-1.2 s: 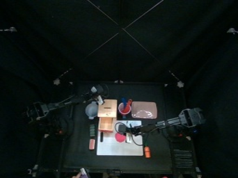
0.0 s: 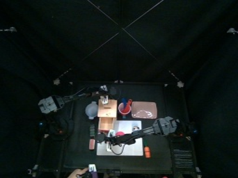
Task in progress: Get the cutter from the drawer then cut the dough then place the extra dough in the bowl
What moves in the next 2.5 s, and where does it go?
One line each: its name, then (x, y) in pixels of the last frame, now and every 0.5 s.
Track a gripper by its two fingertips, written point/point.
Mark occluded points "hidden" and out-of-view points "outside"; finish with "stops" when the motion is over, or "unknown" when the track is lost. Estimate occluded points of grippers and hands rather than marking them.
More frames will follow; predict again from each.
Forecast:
wooden drawer with red front: (106, 124) (106, 123) (106, 122) (107, 119) (107, 116) (107, 113)
right gripper: (110, 130)/(113, 130) (110, 129)/(112, 129) (110, 126)/(113, 126) (110, 122)/(113, 122) (110, 118)/(113, 118) (110, 114)/(113, 115)

